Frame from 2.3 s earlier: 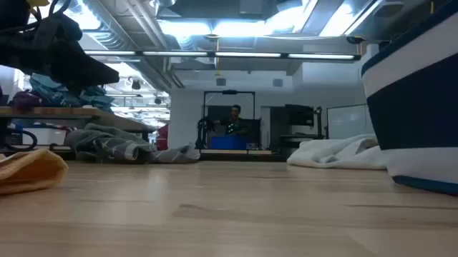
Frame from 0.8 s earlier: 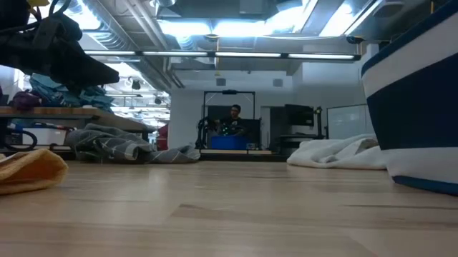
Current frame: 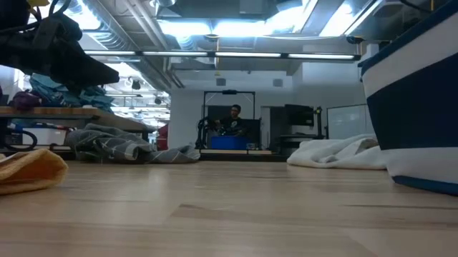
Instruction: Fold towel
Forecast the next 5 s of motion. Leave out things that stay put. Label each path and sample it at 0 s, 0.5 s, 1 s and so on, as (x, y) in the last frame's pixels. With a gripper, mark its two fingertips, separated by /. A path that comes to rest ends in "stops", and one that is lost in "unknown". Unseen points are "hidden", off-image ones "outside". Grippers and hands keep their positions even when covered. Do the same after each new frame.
robot's left gripper: (119, 81)/(118, 78) (119, 81)/(118, 78) (123, 66)/(122, 61) (123, 65)/(122, 60) (123, 65)/(122, 59) (123, 65)/(122, 59) (123, 65)/(122, 59) (123, 65)/(122, 59) (123, 65)/(122, 59) (123, 65)/(122, 59) (121, 72)/(121, 67)
robot's right gripper: (357, 67)/(360, 80) (357, 69)/(360, 82) (362, 40)/(364, 50) (363, 54)/(366, 49) (369, 111)/(362, 101) (398, 132)/(389, 123) (426, 138)/(418, 131) (380, 145)/(379, 139) (404, 151)/(399, 147) (374, 147)/(372, 142) (372, 151)/(372, 150)

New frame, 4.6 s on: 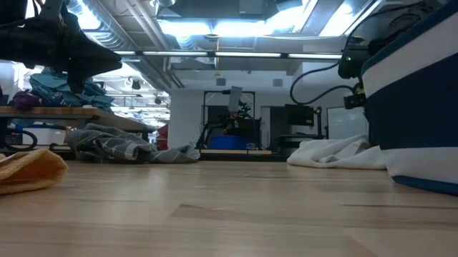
white checked towel: (345, 153) (345, 153) (342, 152) (339, 152) (336, 151) stops
robot's left gripper: (123, 66)/(122, 61) (121, 72)/(121, 67) (121, 72)/(121, 66) (122, 72)/(121, 66) (127, 63)/(127, 56) (159, 63)/(158, 58) (171, 52)/(171, 46) (171, 52)/(172, 47) (171, 56)/(171, 51) stops
robot's right gripper: (375, 150)/(373, 145) (370, 150)/(370, 150) (362, 149)/(362, 149) (324, 131)/(324, 131) (298, 104)/(299, 104) (299, 102)/(301, 104) (312, 114)/(316, 116) (362, 115)/(360, 111) (384, 138)/(381, 131) (391, 152)/(386, 146) (352, 155)/(352, 149)

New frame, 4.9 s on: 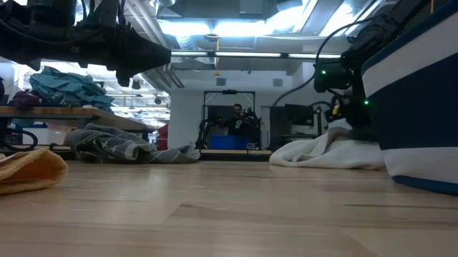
white checked towel: (334, 151) (327, 151) (327, 151) (326, 151) (326, 151) (321, 150) (310, 146) (290, 134) (270, 122) (264, 120) (259, 117)
robot's left gripper: (171, 58)/(171, 53) (171, 58)/(171, 53) (171, 62)/(171, 56) (171, 61)/(171, 56) (171, 63)/(171, 58) (170, 67)/(170, 62) (170, 67)/(170, 62) (172, 63)/(172, 57) (238, 19)/(239, 15) (272, 62)/(279, 60) (260, 76)/(271, 75)
robot's right gripper: (359, 157)/(358, 149) (349, 153)/(350, 153) (321, 133)/(322, 132) (351, 126)/(351, 123) (341, 134)/(344, 128) (329, 139)/(330, 137) (309, 126)/(309, 126) (272, 76)/(272, 76) (264, 74)/(264, 74) (262, 79)/(262, 79) (258, 75)/(258, 75)

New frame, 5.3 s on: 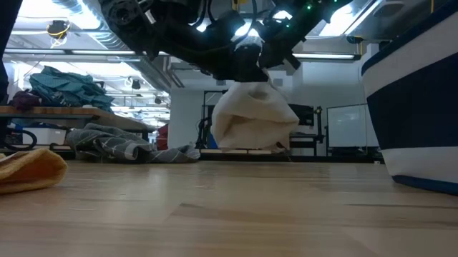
white checked towel: (254, 111) (246, 107) (244, 104) (243, 102) (239, 99) (233, 95) (234, 97) (240, 105) (244, 106) (229, 112) (225, 115)
robot's left gripper: (256, 77)/(267, 79) (250, 78)/(262, 80) (239, 81)/(251, 85) (228, 83)/(242, 86) (232, 82)/(245, 86) (225, 83)/(238, 88) (221, 84)/(226, 86) (228, 73)/(228, 73) (220, 31)/(220, 31) (208, 15)/(208, 15) (206, 15)/(206, 15)
robot's right gripper: (254, 71)/(254, 71) (247, 63)/(247, 63) (245, 60)/(245, 60) (242, 58)/(242, 58) (242, 58)/(243, 58) (235, 47)/(235, 47) (236, 49)/(236, 49) (243, 57)/(243, 57) (256, 71)/(257, 72) (266, 82)/(271, 84) (274, 83)/(280, 89)

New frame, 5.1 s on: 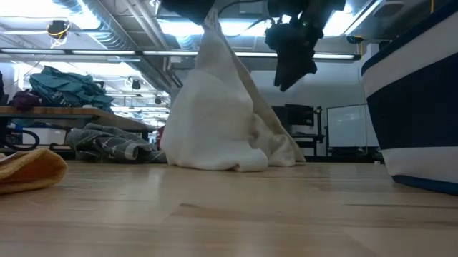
white checked towel: (225, 115) (222, 113) (219, 111) (216, 109) (215, 109) (213, 110) stops
robot's left gripper: (206, 13)/(206, 13) outside stops
robot's right gripper: (277, 87)/(282, 92) (288, 110)/(292, 109) (295, 126)/(297, 125) (293, 129)/(293, 126) (292, 132)/(292, 128) (291, 149)/(291, 143) (289, 146)/(289, 143) (289, 147)/(289, 139) (287, 145)/(285, 135) (282, 146)/(279, 137) (276, 140)/(276, 140)

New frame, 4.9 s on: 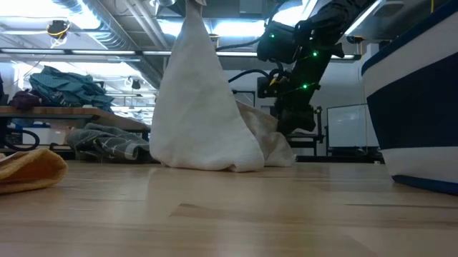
white checked towel: (210, 109) (215, 107) (242, 96) (236, 77) (245, 73) (251, 72) (253, 73) (256, 73) (259, 73) (255, 74) (249, 76)
robot's right gripper: (276, 140)/(276, 139) (285, 116)/(284, 115) (288, 49)/(288, 49) (303, 8)/(303, 8) outside outside outside outside outside outside outside

